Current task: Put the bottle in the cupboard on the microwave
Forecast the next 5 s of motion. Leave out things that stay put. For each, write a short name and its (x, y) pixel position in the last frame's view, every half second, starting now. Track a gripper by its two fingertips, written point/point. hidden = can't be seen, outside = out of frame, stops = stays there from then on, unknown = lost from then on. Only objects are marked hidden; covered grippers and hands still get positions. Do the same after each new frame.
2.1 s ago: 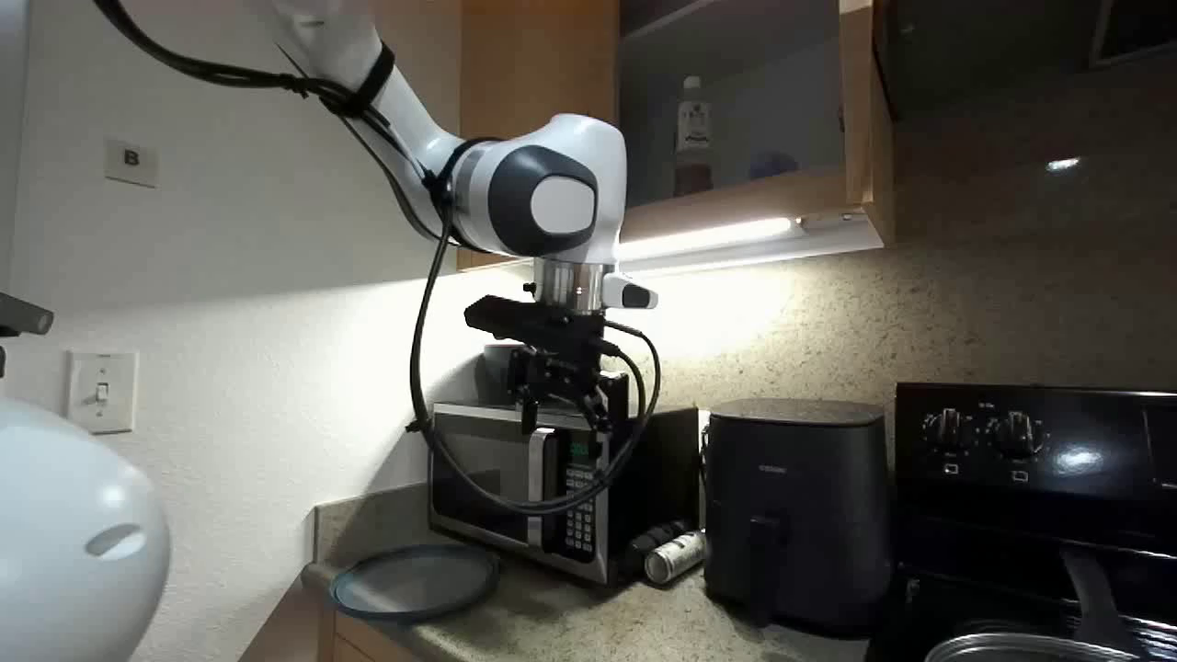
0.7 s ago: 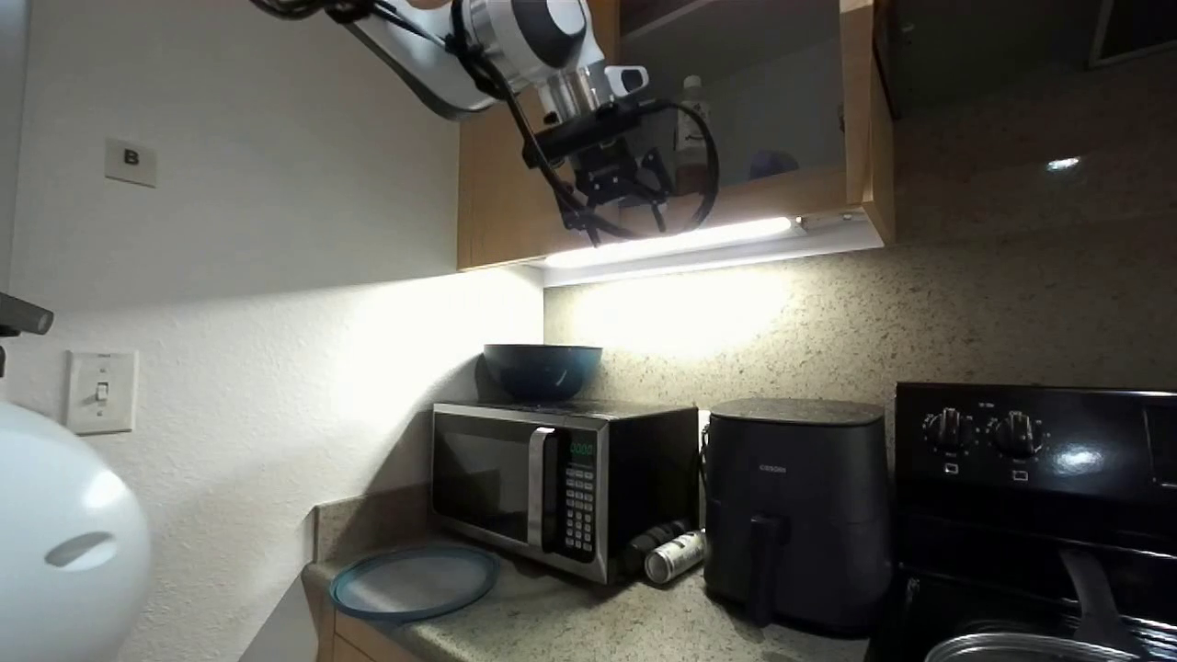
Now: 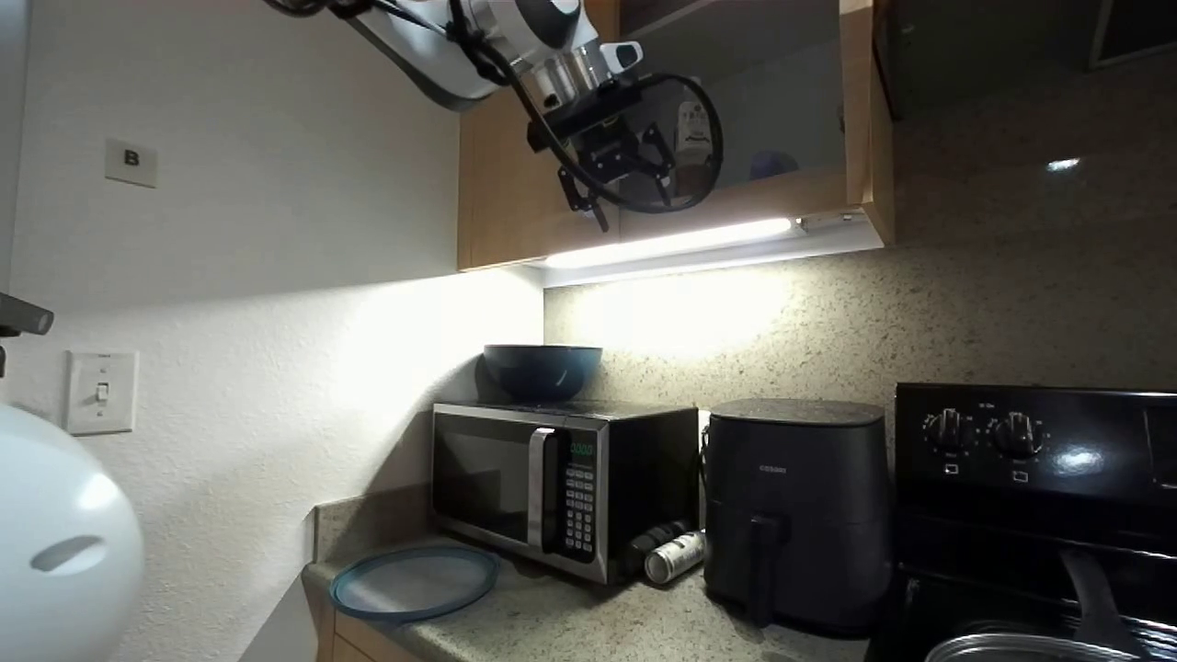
gripper: (666, 205)/(609, 229) (684, 120)/(635, 154) (687, 105)/(641, 140) (694, 126)/(646, 151) (708, 130)/(661, 155) (705, 143)/(657, 158) (710, 148)/(662, 161) (704, 149)/(656, 163) (700, 147)/(654, 161) (688, 148)/(660, 156) (690, 143)/(658, 153)

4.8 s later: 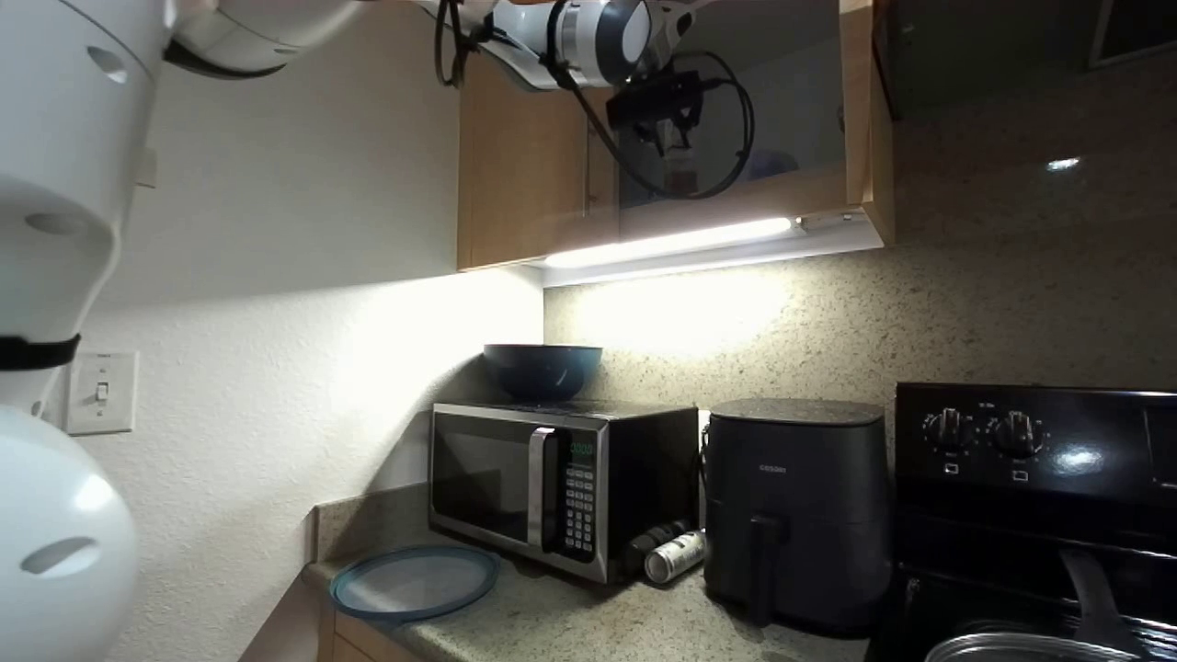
clear plastic bottle with brown liquid: (682, 143) (682, 143) (682, 143) (683, 143) (685, 143) (687, 143) (694, 140) (701, 135) (693, 135) (674, 139) (658, 143)
gripper: (686, 145)/(663, 152) (697, 139)/(652, 152) (711, 149)/(662, 161) (716, 153)/(668, 161) (705, 158)/(658, 161) (694, 158)/(665, 160) (709, 148)/(684, 156) (722, 131)/(695, 140) (713, 133)/(687, 142) (686, 140)/(661, 150) (683, 139)/(658, 152)

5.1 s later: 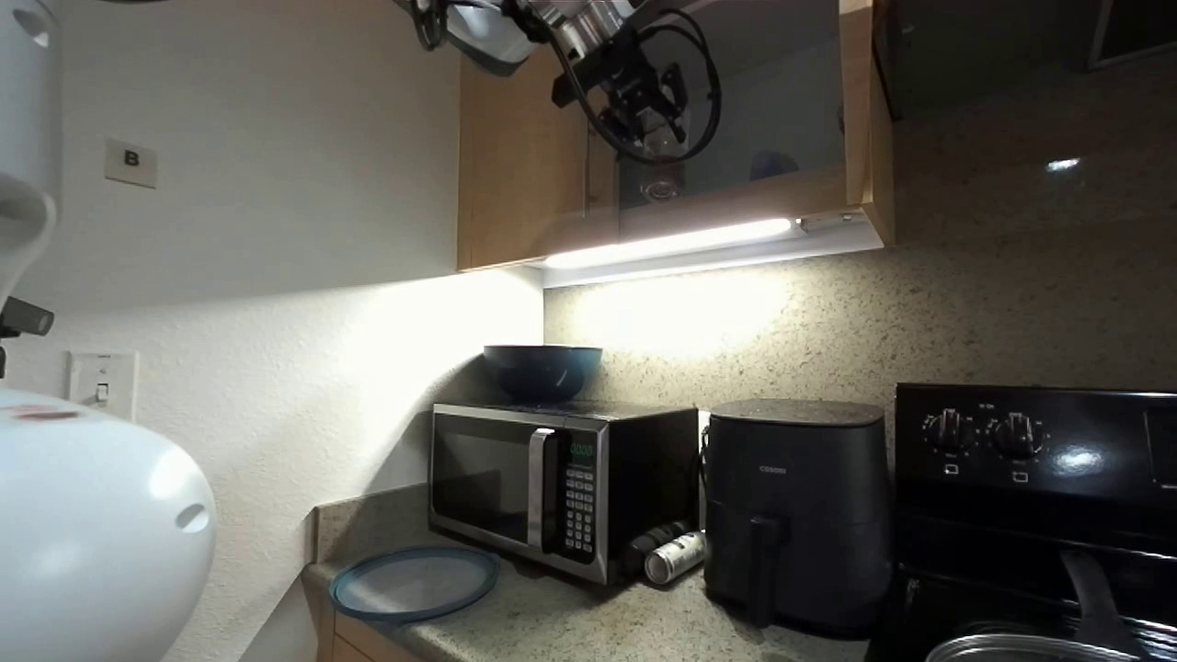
clear plastic bottle with brown liquid: (658, 143) (642, 163) (622, 186) (608, 203) (594, 219) (583, 238) (572, 257) (572, 273) (575, 288) (581, 322) (591, 344)
gripper: (683, 140)/(658, 152) (673, 154)/(649, 166) (645, 183)/(622, 194) (632, 194)/(610, 205) (618, 213)/(596, 224) (582, 256)/(563, 265) (582, 257)/(563, 263) (588, 274)/(567, 278) (589, 291)/(568, 295) (595, 322)/(576, 324) (609, 361)/(592, 359)

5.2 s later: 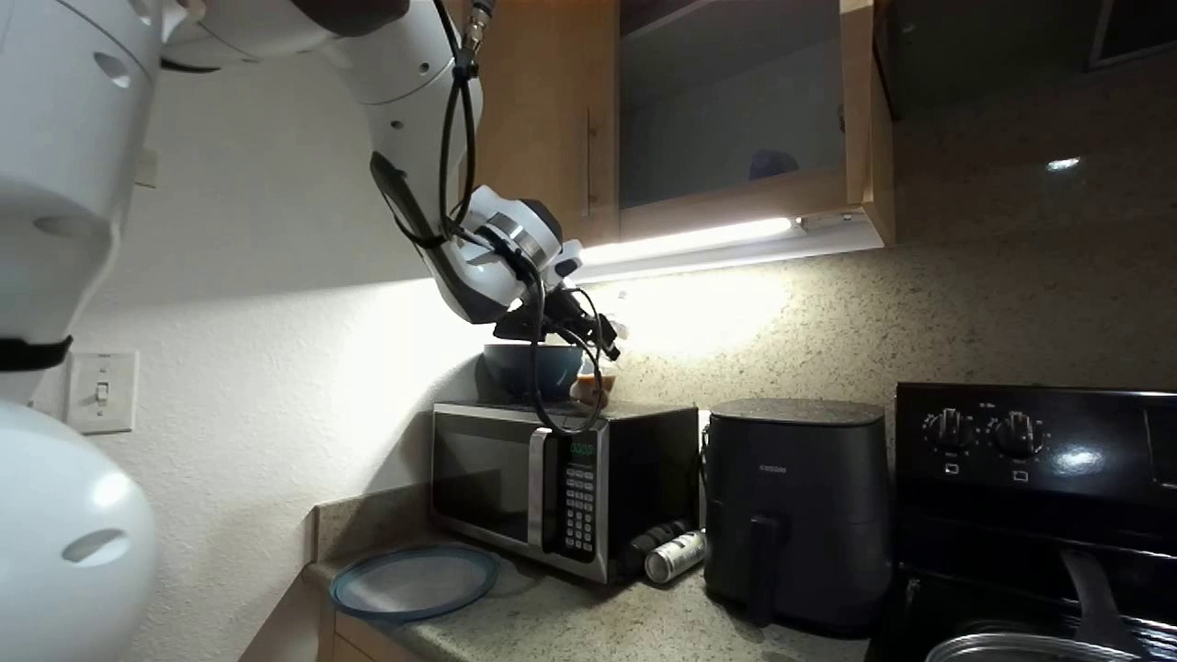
gripper: (616, 357)/(600, 355) (617, 349)/(601, 349) (616, 358)/(601, 358) (615, 357)/(599, 359) (614, 354)/(588, 357) (594, 355)/(568, 364) (572, 320)/(549, 340) (570, 310)/(549, 334) (582, 304)/(567, 324) (598, 274)/(600, 290) (601, 269)/(609, 283)

